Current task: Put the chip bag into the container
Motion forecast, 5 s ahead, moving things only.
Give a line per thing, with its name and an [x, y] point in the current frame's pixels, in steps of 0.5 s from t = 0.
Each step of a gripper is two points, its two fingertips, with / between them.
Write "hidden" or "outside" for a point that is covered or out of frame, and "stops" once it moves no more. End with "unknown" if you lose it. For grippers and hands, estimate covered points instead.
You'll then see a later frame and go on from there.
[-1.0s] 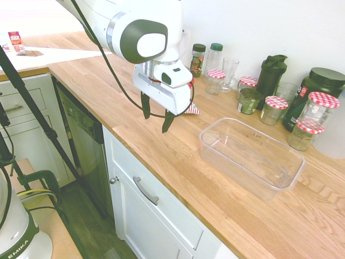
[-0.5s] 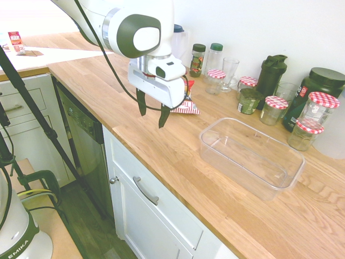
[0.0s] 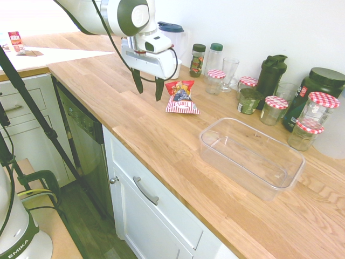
red and white chip bag: [182, 98] [182, 98] [182, 98] [182, 99] [184, 99] [187, 100] [197, 89] [208, 77] [218, 65] [246, 92] [260, 119]
robot gripper: [141, 93]/[157, 101] [152, 86]/[168, 90] [159, 85]/[173, 88] [162, 87]/[173, 89] [166, 88]/[173, 89] [171, 88]/[173, 88] [185, 73]/[187, 73] [199, 57]/[201, 57] [213, 40]/[216, 40] [247, 69]/[250, 70] [265, 97]/[267, 97]

